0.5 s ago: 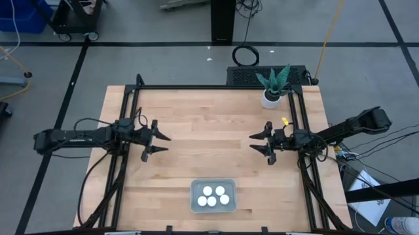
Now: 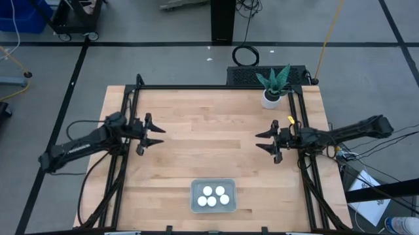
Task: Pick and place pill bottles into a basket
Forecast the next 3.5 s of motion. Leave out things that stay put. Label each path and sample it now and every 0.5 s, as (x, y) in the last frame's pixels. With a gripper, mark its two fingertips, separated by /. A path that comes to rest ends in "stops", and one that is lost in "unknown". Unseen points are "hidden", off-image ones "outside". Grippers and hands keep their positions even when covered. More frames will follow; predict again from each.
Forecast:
robot's left gripper: (166, 132)/(164, 141) (161, 130)/(160, 139) (161, 127)/(160, 136) (160, 118)/(161, 126) (159, 115)/(161, 122) stops
robot's right gripper: (255, 146)/(255, 138) (260, 140)/(261, 132) (263, 135)/(264, 128) stops

